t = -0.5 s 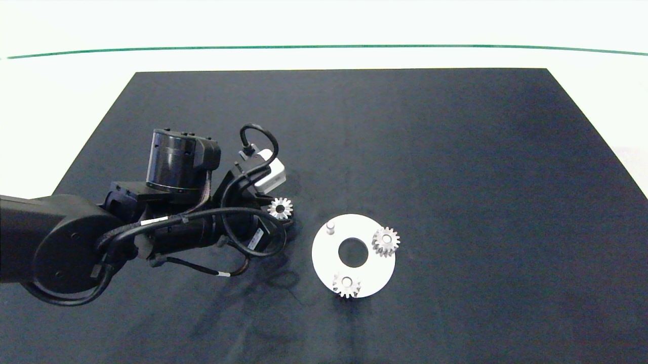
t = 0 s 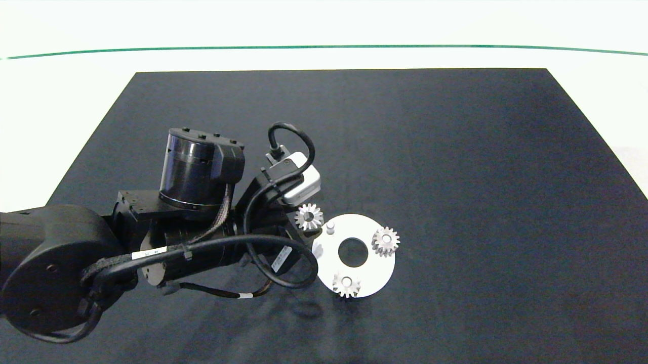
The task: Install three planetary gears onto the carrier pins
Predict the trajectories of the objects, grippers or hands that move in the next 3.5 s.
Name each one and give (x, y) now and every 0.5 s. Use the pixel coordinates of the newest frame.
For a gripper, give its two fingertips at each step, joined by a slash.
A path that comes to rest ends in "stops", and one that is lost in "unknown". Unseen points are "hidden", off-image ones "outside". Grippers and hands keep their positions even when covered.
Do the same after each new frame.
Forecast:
small silver gear: (309, 216) (318, 219) (328, 221) (330, 220) (330, 222) stops
robot's left gripper: (308, 217)/(313, 224) (321, 222)/(325, 229) (329, 222)/(334, 229) (331, 222)/(336, 229) (331, 223)/(335, 229) (332, 224)/(337, 231) (319, 206)/(351, 253) (308, 198)/(342, 245)

